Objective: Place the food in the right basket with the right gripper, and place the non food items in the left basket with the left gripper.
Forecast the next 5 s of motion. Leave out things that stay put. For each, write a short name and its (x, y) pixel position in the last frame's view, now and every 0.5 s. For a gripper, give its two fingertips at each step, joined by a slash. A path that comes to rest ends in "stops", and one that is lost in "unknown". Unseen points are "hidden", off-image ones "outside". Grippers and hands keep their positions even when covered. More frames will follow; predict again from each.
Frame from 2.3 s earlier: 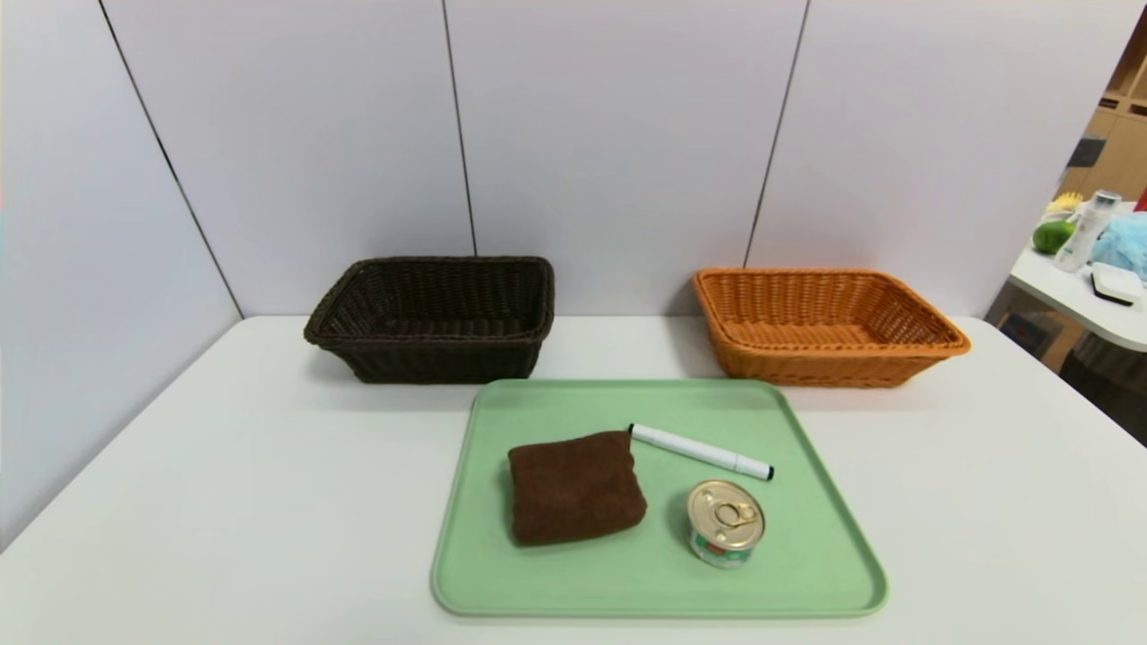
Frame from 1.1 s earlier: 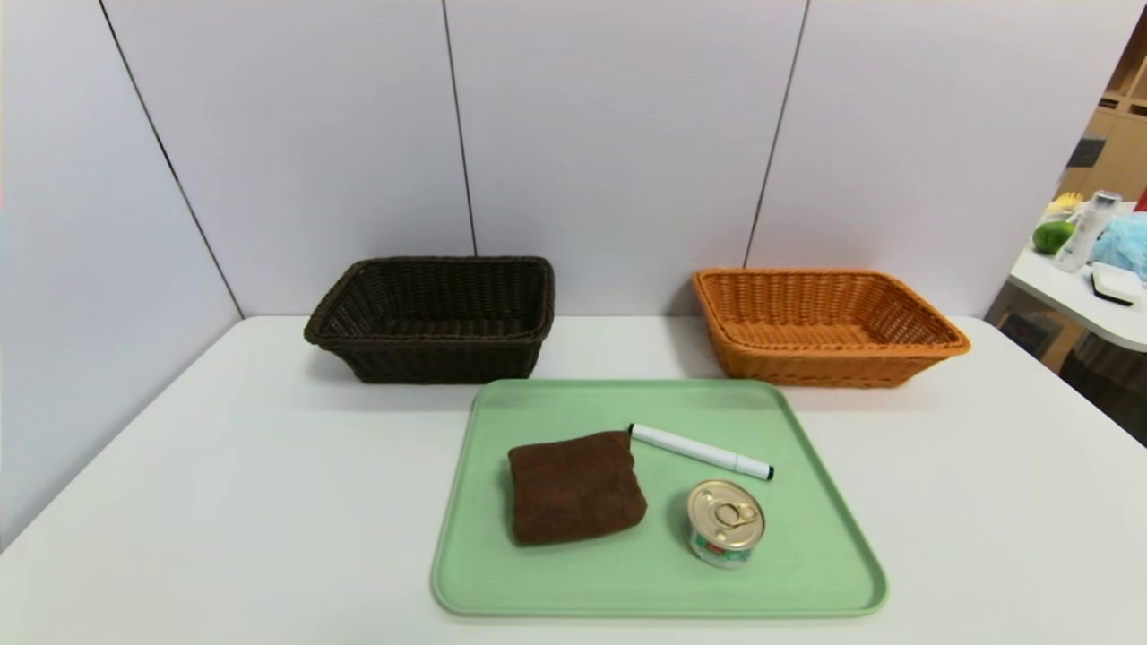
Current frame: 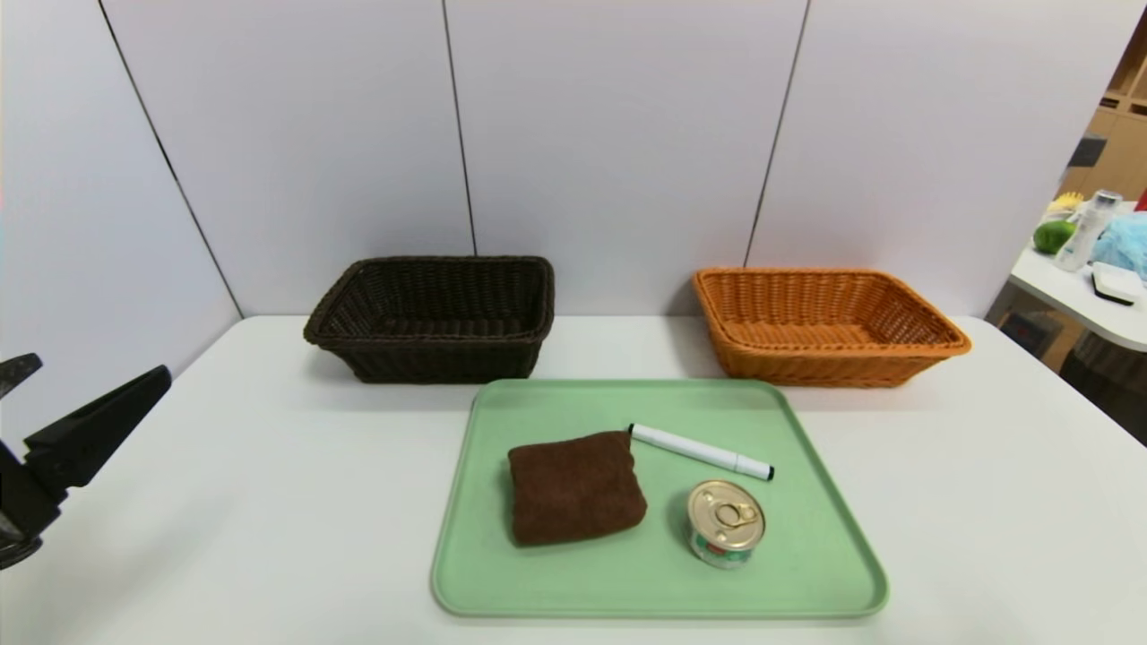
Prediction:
robot's left gripper: (56, 366)/(174, 372) (196, 382)/(305, 387) (264, 387)/(367, 395) (285, 395)/(388, 404) (290, 394)/(394, 405) (290, 393)/(394, 404) (287, 394)/(392, 405) (285, 397)/(390, 407) (282, 395)/(387, 406) (281, 401)/(387, 413) (283, 405)/(388, 417)
robot's right gripper: outside (1067, 444)/outside (939, 401)/(1031, 362) (851, 468)/(932, 417) (790, 508)/(865, 451) (739, 563)/(809, 491) (715, 561)/(784, 492) (703, 562)/(771, 498) (693, 558)/(760, 495) (688, 530)/(755, 474) (702, 511)/(744, 476)

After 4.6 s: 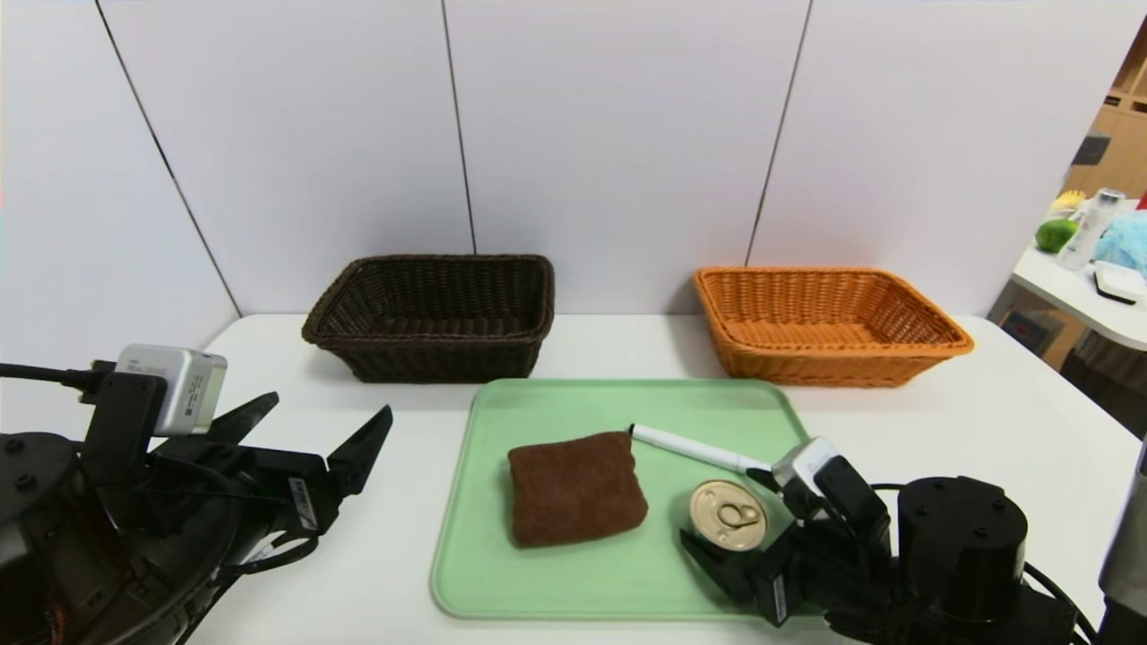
small tin can: (726, 523) (734, 512) (737, 482) (758, 400) (792, 315) (801, 288) (811, 260) (814, 256) (811, 277) (808, 299) (809, 313)
robot's left gripper: (281, 401)/(387, 413) (284, 405)/(388, 417) (287, 407)/(391, 419) (294, 408)/(398, 422) (299, 407)/(403, 421) (301, 409)/(404, 424) (301, 412)/(404, 428) (303, 413)/(407, 431) stops
robot's right gripper: (690, 525)/(756, 469) (702, 510)/(741, 477) (696, 500)/(735, 467) (709, 415)/(752, 384) (780, 273)/(829, 251) (824, 200)/(871, 183) (805, 225)/(846, 211) (785, 278)/(822, 267) (782, 317)/(817, 306) (787, 321)/(823, 309) (786, 304)/(823, 292)

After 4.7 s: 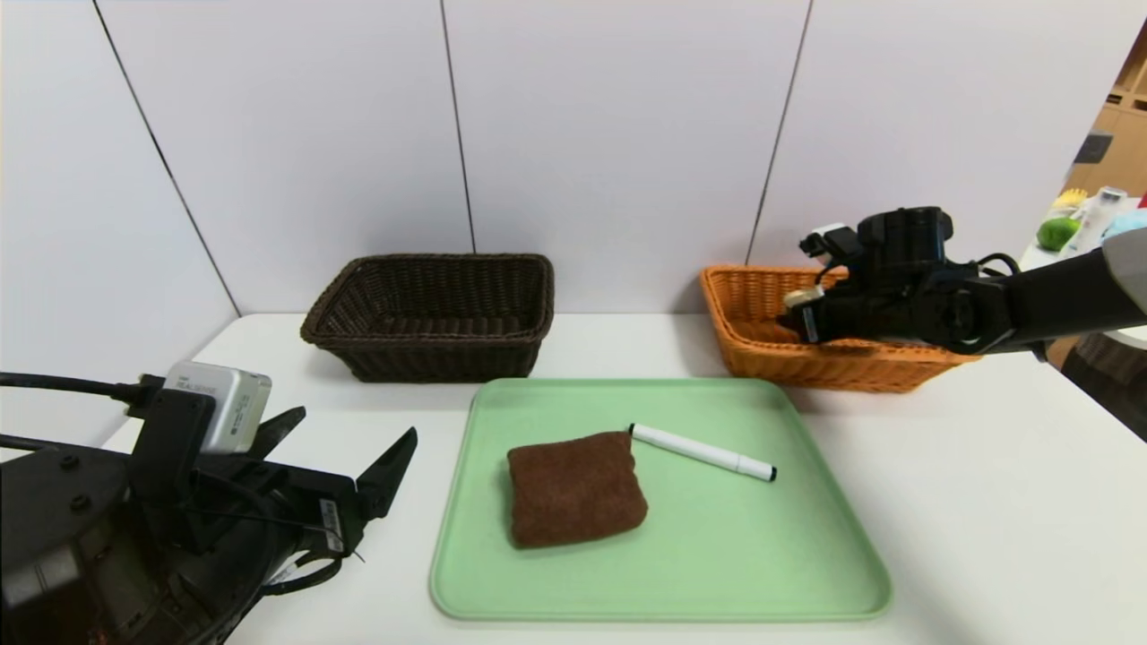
small tin can: (806, 306) (810, 316) (813, 325) (815, 331) (815, 331) (815, 331) (815, 331) (815, 331) hidden hidden hidden
robot's right gripper: (788, 314)/(824, 303) (783, 303)/(825, 289) (777, 305)/(833, 287) (793, 293)/(861, 266) (833, 294)/(907, 249) (854, 347)/(923, 297) (792, 380)/(852, 330) (729, 411)/(784, 357) (708, 440)/(759, 385) (698, 464)/(747, 408) (701, 498)/(746, 434)

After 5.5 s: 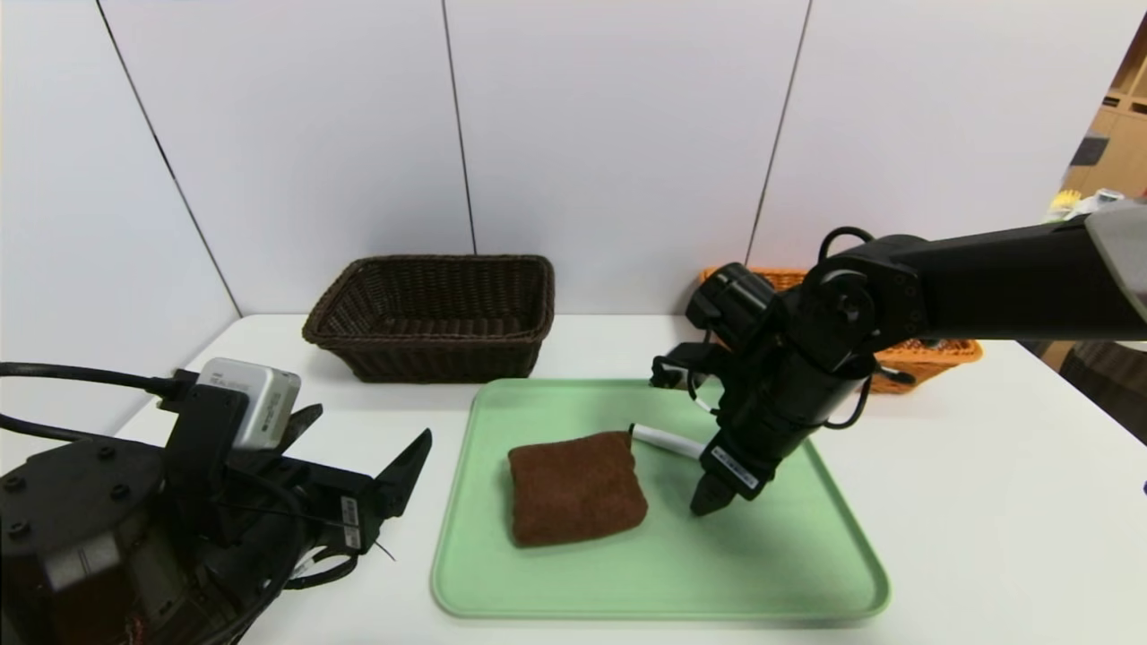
white marker pen: (701, 451) (702, 454) (702, 457) (703, 434) (695, 357) (672, 246) (621, 187) (563, 190) (516, 180) (487, 229) (487, 322)
robot's left gripper: (325, 413)/(427, 435) (326, 412)/(429, 436) (327, 411)/(430, 437) (328, 411)/(431, 437) (329, 411)/(432, 437) (329, 411)/(432, 437) (330, 411)/(432, 438) (328, 416)/(431, 442) (331, 420)/(433, 448) (344, 429)/(443, 459) (350, 430)/(448, 460)
robot's right gripper: (701, 503)/(744, 439) (713, 490)/(740, 451) (732, 474)/(736, 468) (730, 454)/(734, 449) (724, 382)/(728, 377) (693, 275)/(698, 270) (641, 222)/(647, 218) (577, 227)/(583, 223) (529, 215)/(535, 211) (501, 257)/(506, 254) (489, 282)/(514, 264)

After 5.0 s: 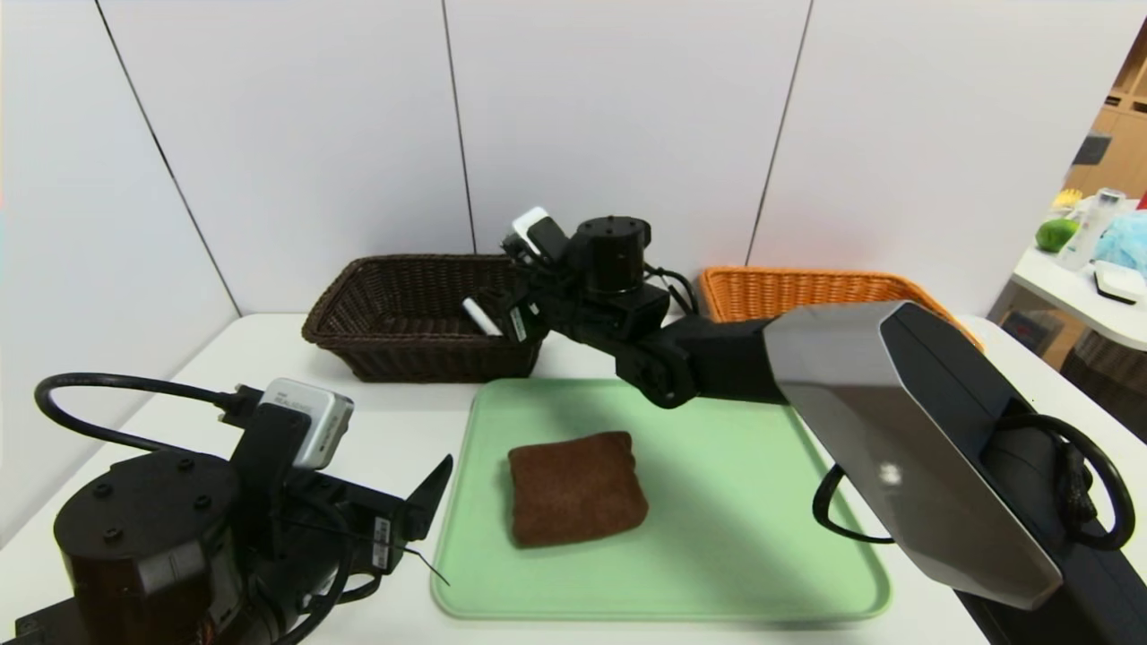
robot's left gripper: (350, 430)/(448, 460) (349, 428)/(448, 457) (345, 424)/(445, 453) (345, 421)/(446, 450) (346, 417)/(446, 445) (342, 418)/(443, 446) (341, 415)/(443, 443) (341, 414)/(443, 442) (409, 426)/(501, 480) (474, 406)/(557, 472) (503, 431)/(574, 510)
robot's right gripper: (489, 282)/(514, 264) (478, 284)/(525, 251) (483, 285)/(538, 242) (538, 288)/(596, 234) (662, 273)/(726, 222) (783, 298)/(869, 262) (877, 334)/(986, 314) (926, 364)/(1046, 351) (919, 369)/(1037, 353) (919, 378)/(1037, 360) (906, 376)/(1022, 356)

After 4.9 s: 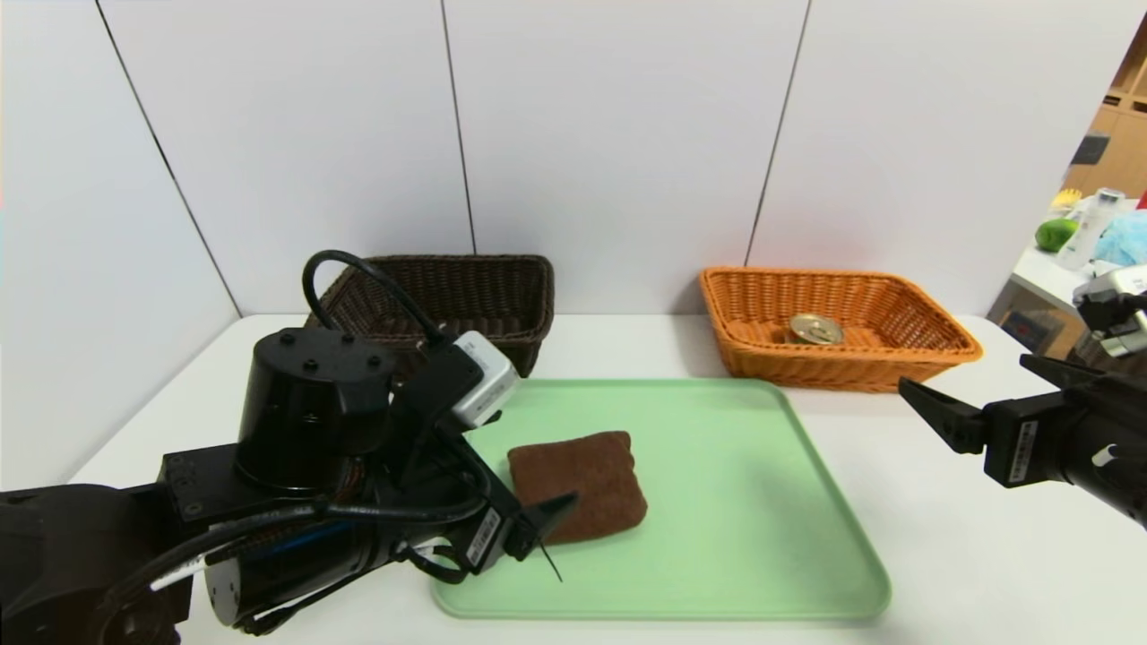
folded brown cloth: (575, 487) (575, 487) (575, 487) (580, 482) (580, 469) (579, 454) (545, 379) (502, 289) (459, 199) (460, 220) (462, 241)
robot's left gripper: (499, 418)/(573, 494) (514, 443)/(575, 528) (546, 431)/(602, 511) (548, 451)/(599, 529) (560, 471)/(584, 507) (560, 454)/(579, 481) (531, 371)/(555, 397) (466, 246)/(494, 261) (439, 221)/(465, 230) (441, 245)/(464, 253) (445, 261)/(468, 269)
robot's right gripper: (909, 378)/(1025, 358) (904, 379)/(1019, 358) (901, 381)/(1015, 359) (897, 381)/(1010, 358) (893, 383)/(1005, 360) (890, 385)/(1001, 362) (886, 388)/(996, 365) stops

